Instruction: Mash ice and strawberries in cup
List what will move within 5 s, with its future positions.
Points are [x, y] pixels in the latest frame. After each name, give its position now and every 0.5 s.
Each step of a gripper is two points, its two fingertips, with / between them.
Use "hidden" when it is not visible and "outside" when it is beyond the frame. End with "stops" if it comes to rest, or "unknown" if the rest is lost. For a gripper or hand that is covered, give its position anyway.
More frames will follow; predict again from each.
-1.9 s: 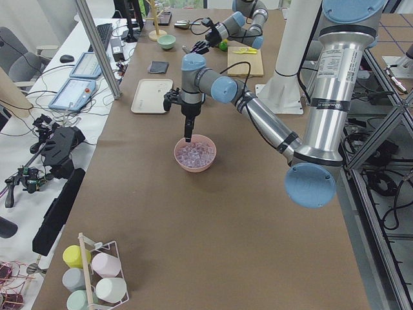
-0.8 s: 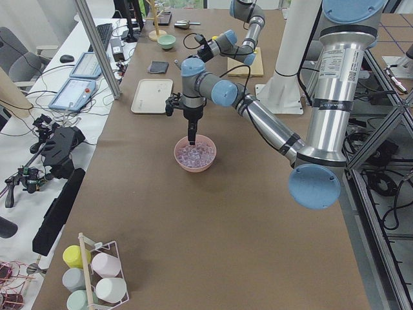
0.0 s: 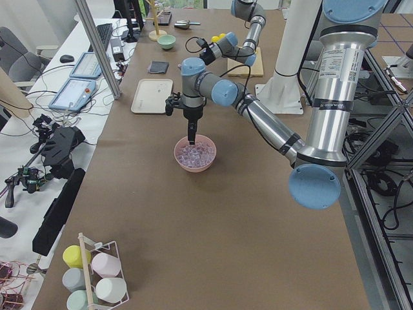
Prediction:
steel muddler with black tip: [188, 76] [189, 78] [190, 78] [189, 74] [189, 70] [189, 70] [189, 72] [189, 75] [187, 70] [185, 60] [190, 52]
robot's right gripper: [184, 74]/[182, 72] [186, 76]/[184, 74] [186, 77]/[185, 75] [185, 73]/[183, 71] [183, 65]/[181, 63] [186, 70]/[184, 68] [187, 76]/[185, 74] [187, 75]/[185, 74] [183, 65]/[181, 63] [181, 60]/[179, 58] [182, 53]/[181, 51]

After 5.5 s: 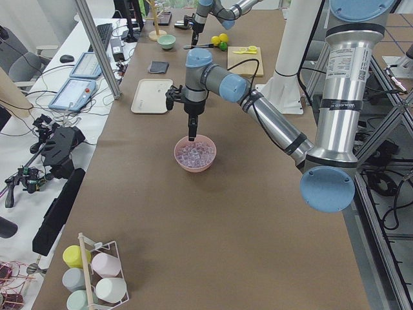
robot's left gripper: [191, 140]/[192, 126] [192, 138]/[193, 123] [192, 137]/[194, 122] [192, 136]/[194, 121] [187, 142]/[190, 127] [167, 163]/[175, 146] [167, 195]/[176, 175] [171, 212]/[180, 190] [175, 219]/[184, 198] stops
robot's right gripper: [191, 49]/[191, 47] [196, 51]/[196, 49] [196, 51]/[197, 49] [196, 51]/[196, 46] [192, 40]/[194, 35] [192, 21]/[192, 14] [200, 6]/outside [207, 1]/outside [211, 1]/outside stops

